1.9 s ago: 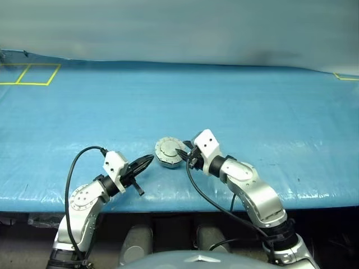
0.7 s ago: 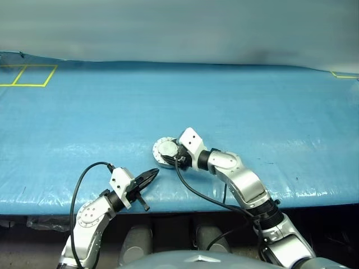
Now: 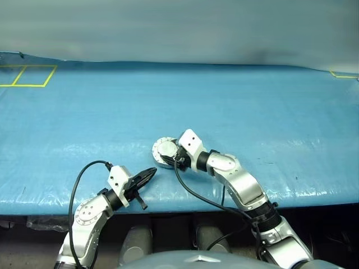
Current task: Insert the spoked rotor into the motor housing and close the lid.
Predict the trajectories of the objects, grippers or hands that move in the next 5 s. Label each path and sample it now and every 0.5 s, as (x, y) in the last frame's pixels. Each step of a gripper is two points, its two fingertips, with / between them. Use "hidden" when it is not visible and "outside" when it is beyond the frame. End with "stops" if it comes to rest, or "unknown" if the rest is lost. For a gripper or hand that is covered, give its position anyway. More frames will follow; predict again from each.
left gripper: (155, 167)/(157, 169) (151, 139)/(152, 141) (154, 135)/(155, 136) (158, 140)/(159, 141) (160, 144)/(162, 145) stops
right gripper: (160, 156)/(172, 140) (160, 156)/(172, 140) (159, 156)/(171, 141) (159, 156)/(172, 141) (171, 169)/(185, 153) (181, 170)/(198, 163) (183, 162)/(195, 164) (181, 154)/(185, 160) (175, 147)/(181, 158) (171, 151)/(178, 167) (181, 147)/(182, 165)

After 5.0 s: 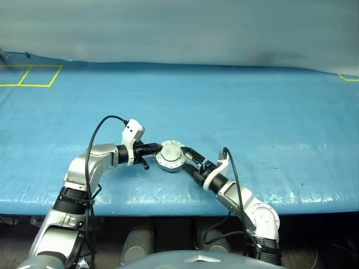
silver motor housing with lid: (171, 156) (171, 156) (171, 156) (170, 156) (168, 155) (172, 152) (179, 121) (170, 123) (159, 134) (152, 142) (147, 143)
left gripper: (162, 146)/(163, 147) (162, 146)/(163, 147) (162, 146)/(164, 147) (160, 140)/(162, 141) (155, 132)/(156, 132) (144, 139)/(145, 137) (146, 140)/(146, 134) (155, 147)/(149, 134) (156, 148)/(149, 133) (156, 146)/(152, 133) (152, 144)/(151, 134)
right gripper: (181, 147)/(182, 165) (174, 153)/(177, 171) (176, 160)/(179, 171) (176, 160)/(178, 170) (174, 160)/(177, 169) (178, 156)/(181, 166) (185, 127)/(186, 137) (177, 130)/(179, 140) (167, 140)/(170, 149) (161, 148)/(165, 156) (164, 146)/(171, 157)

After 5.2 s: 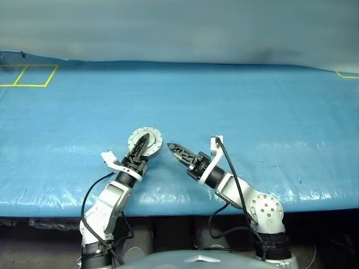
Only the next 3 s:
silver motor housing with lid: (145, 143) (136, 123) (133, 110) (130, 110) (121, 118) (128, 115) (130, 114)
left gripper: (150, 143)/(149, 133) (141, 122)/(140, 113) (138, 111)/(137, 102) (136, 113)/(137, 98) (111, 131)/(119, 117) (111, 147)/(129, 149) (122, 148)/(144, 156)
right gripper: (167, 143)/(176, 156) (169, 164)/(186, 154) (172, 169)/(191, 155) (173, 171)/(191, 159) (171, 172)/(190, 159) (178, 166)/(197, 155) (200, 156)/(222, 150)

